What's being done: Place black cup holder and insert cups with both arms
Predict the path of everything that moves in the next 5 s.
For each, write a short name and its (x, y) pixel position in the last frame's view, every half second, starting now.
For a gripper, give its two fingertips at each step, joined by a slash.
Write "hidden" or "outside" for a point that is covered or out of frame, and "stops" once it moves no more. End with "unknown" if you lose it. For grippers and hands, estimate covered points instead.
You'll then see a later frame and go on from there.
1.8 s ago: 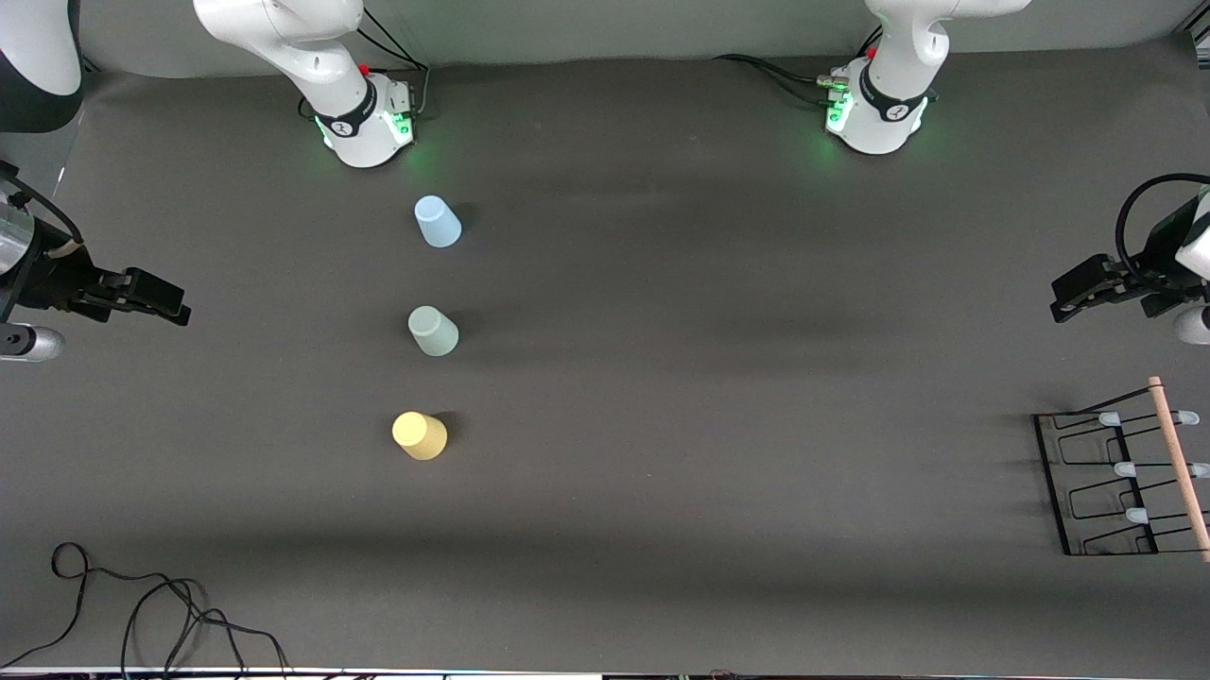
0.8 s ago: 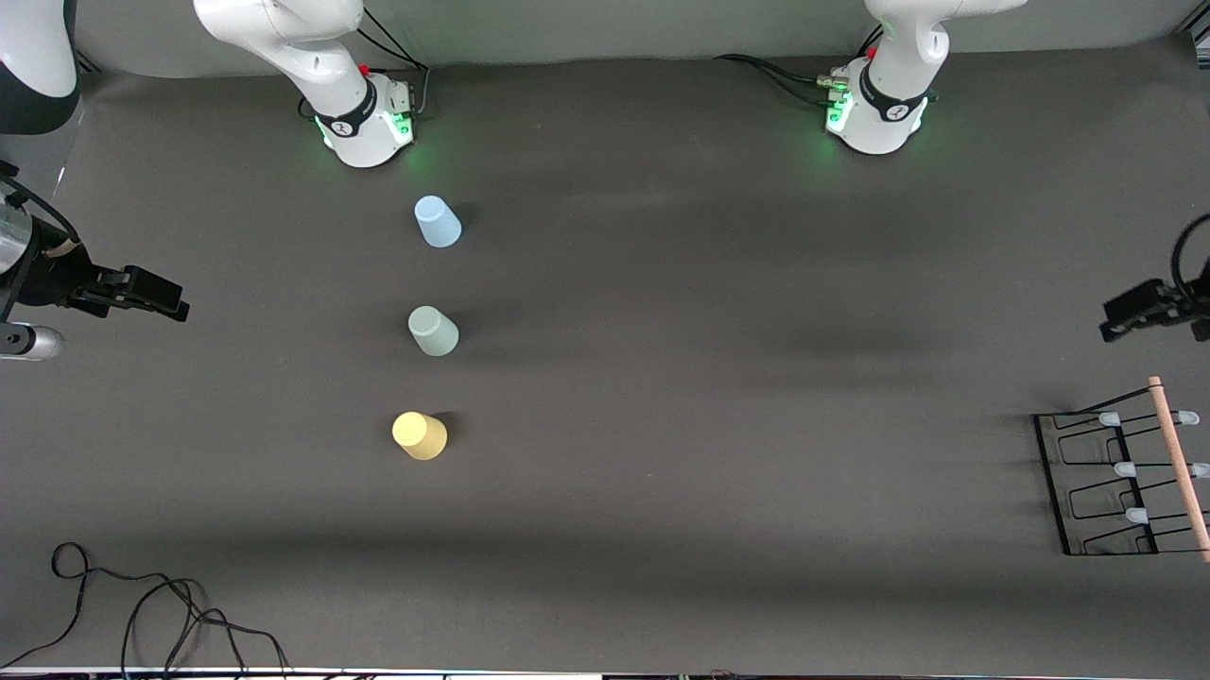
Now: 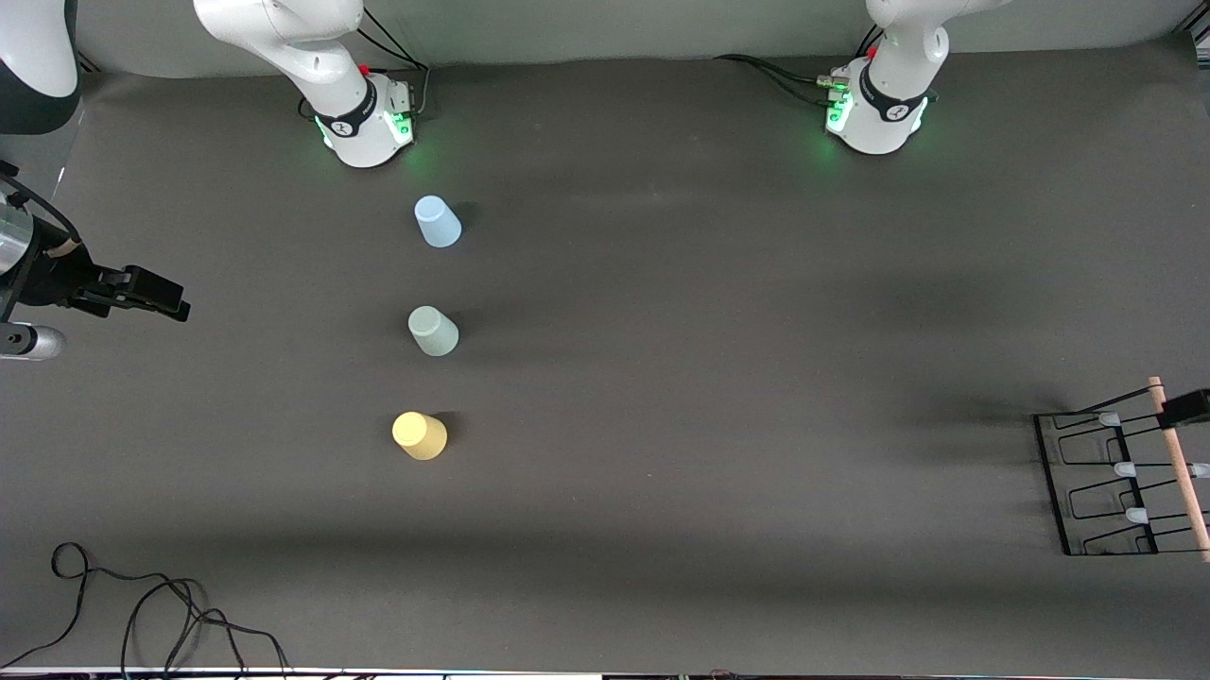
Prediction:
black wire cup holder with wooden handle: (1127, 474) (1127, 474) (1127, 474) (1127, 474) (1127, 474) (1127, 474) (1122, 471) (1058, 456) (927, 439) (821, 422) (702, 391)
robot's left gripper: (1165, 420)/outside (1154, 467)/outside (1175, 460)/outside (1162, 460)/(1208, 461) (1155, 459)/(1198, 460) (1164, 459)/(1176, 460) (1162, 456)/(1174, 457) (1097, 443)/(1109, 444) (957, 441)/(968, 440) (836, 407)/(846, 407) (701, 370)/(711, 369)

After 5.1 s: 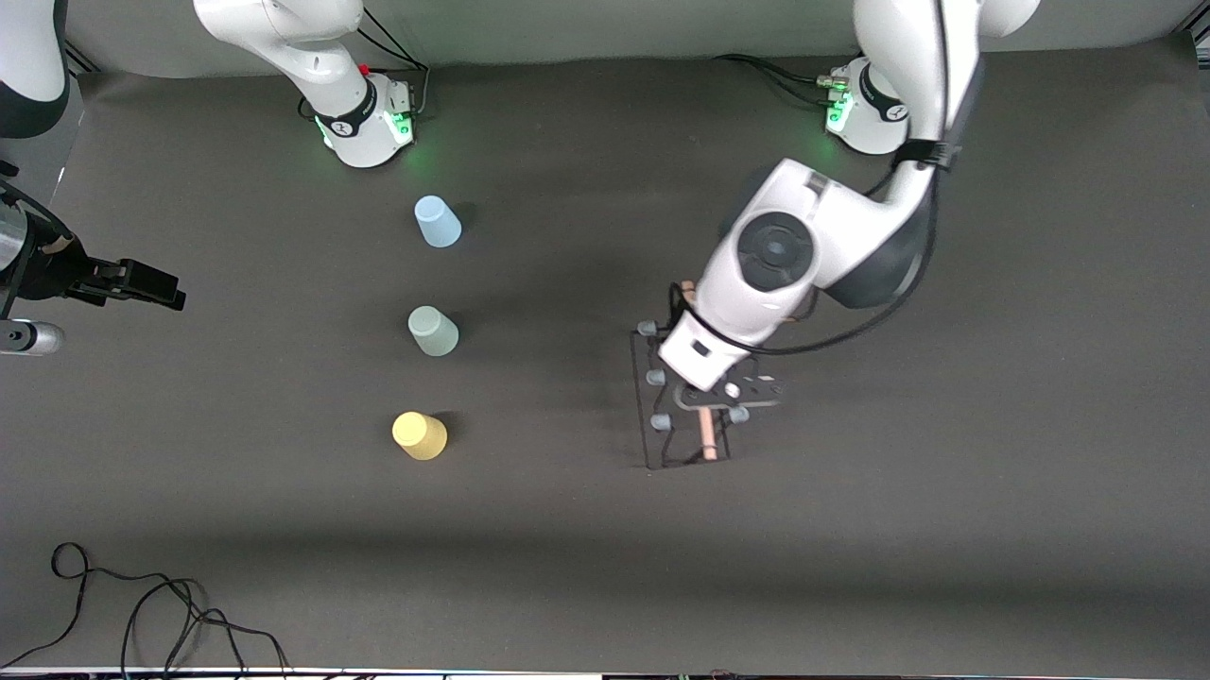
black wire cup holder with wooden handle: (688, 387) (659, 351) (648, 343) (646, 343) stops
robot's left gripper: (692, 365)/(702, 364) (652, 323)/(662, 322) (639, 318)/(649, 317) (638, 318)/(647, 317) (635, 320)/(645, 320) (633, 324)/(643, 324) (621, 325)/(655, 326) (626, 327)/(685, 328) (754, 330)/(822, 329) (883, 334)/(954, 328) (1010, 312)/(1084, 306)
robot's right gripper: (108, 298)/(180, 303) (108, 298)/(180, 303) (108, 298)/(180, 302) (106, 296)/(177, 301) (106, 296)/(178, 301) (106, 295)/(178, 300) (106, 295)/(178, 300) (116, 295)/(187, 298) (195, 317)/(262, 316) (281, 319)/(340, 322) (331, 319)/(385, 321)

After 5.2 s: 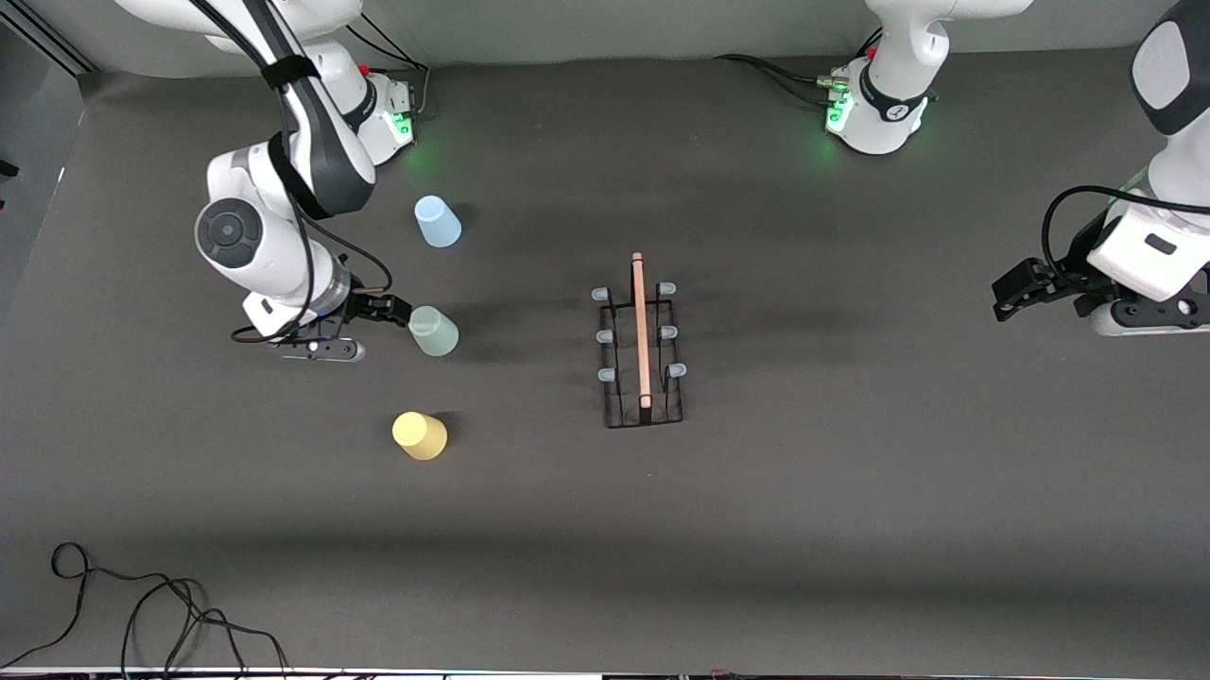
pale green cup: (433, 331) (433, 331) (433, 331) (430, 332) (426, 332) (447, 311) (512, 290) (572, 285) (592, 292) (604, 299) (599, 306)
robot's left gripper: (1002, 314)/(1076, 310) (1047, 314)/(1125, 311) (1009, 329)/(1086, 331) (1024, 303)/(1105, 307) (1039, 285)/(1122, 290) (1048, 282)/(1133, 287) (1048, 279)/(1133, 284) (1049, 279)/(1134, 284) (1050, 279)/(1134, 284) (1051, 280)/(1136, 285) (1059, 305)/(1146, 311)
robot's right gripper: (349, 318)/(401, 322) (367, 322)/(415, 327) (399, 323)/(445, 331) (408, 325)/(441, 331) (405, 326)/(437, 333) (420, 299)/(455, 310) (489, 276)/(524, 290) (549, 271)/(583, 286) (587, 280)/(618, 296) (584, 285)/(615, 302) (579, 288)/(621, 310)

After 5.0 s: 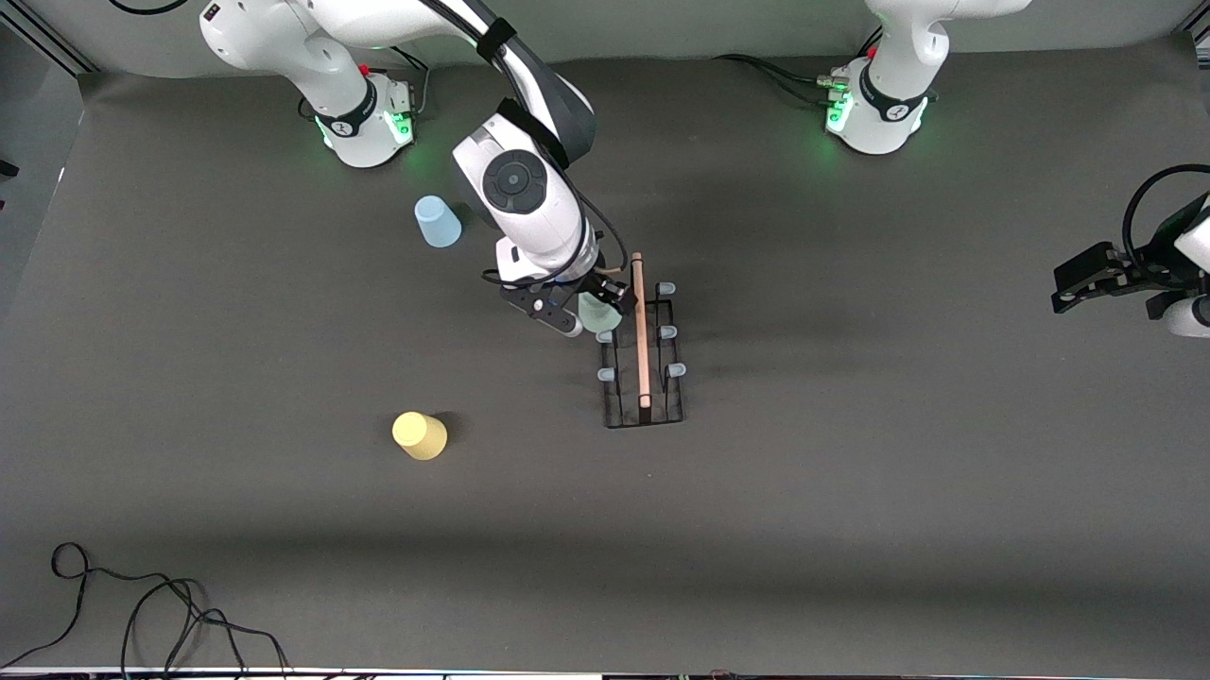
yellow cup: (420, 436) (420, 436) (420, 436) (420, 436) (420, 436) (420, 436) (420, 435) (420, 431) (421, 431) (425, 431) (441, 421)
robot's right gripper: (579, 287)/(621, 310) (508, 300)/(557, 323) (389, 362)/(444, 375) (351, 410)/(401, 420) (371, 428)/(418, 437) (381, 433)/(426, 442) (382, 435)/(428, 444) (380, 438)/(427, 447) (385, 427)/(431, 436) (400, 427)/(434, 434) (415, 413)/(450, 423)

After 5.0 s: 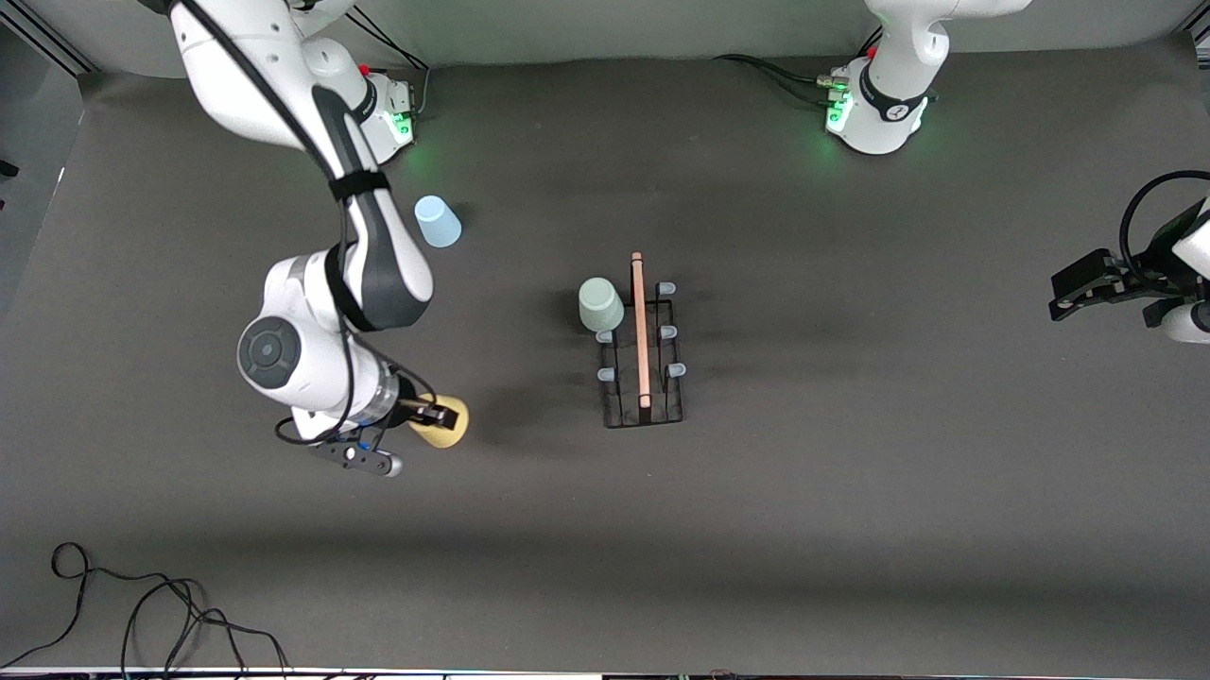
yellow cup: (439, 421) (527, 393) (580, 380) (599, 384) stops
robot's right gripper: (414, 414)/(449, 423) (505, 380)/(540, 396) (561, 358)/(594, 377) (587, 371)/(618, 390) (577, 370)/(622, 396) (487, 377)/(542, 398) (302, 337)/(368, 353) (196, 323)/(263, 342) (173, 319)/(237, 339) (134, 307)/(201, 316) (130, 300)/(198, 304)

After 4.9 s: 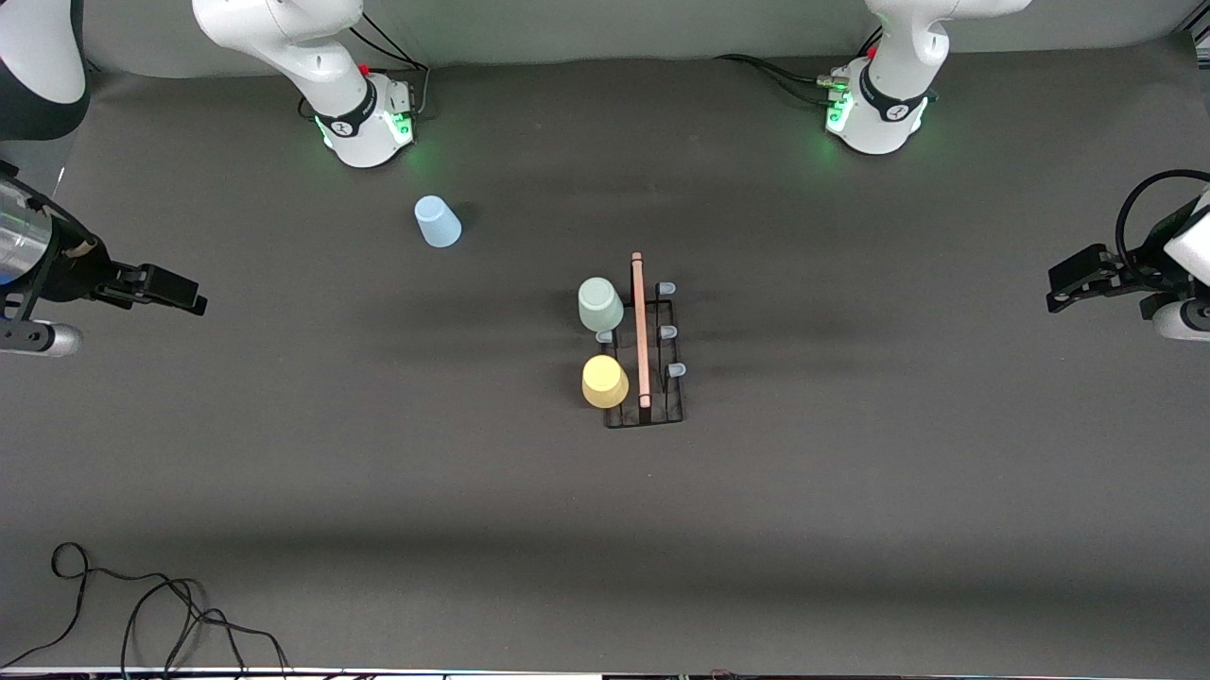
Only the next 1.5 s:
robot's right gripper: (135, 302)/(201, 308) (105, 300)/(174, 301) (87, 300)/(159, 301) (91, 300)/(163, 300)

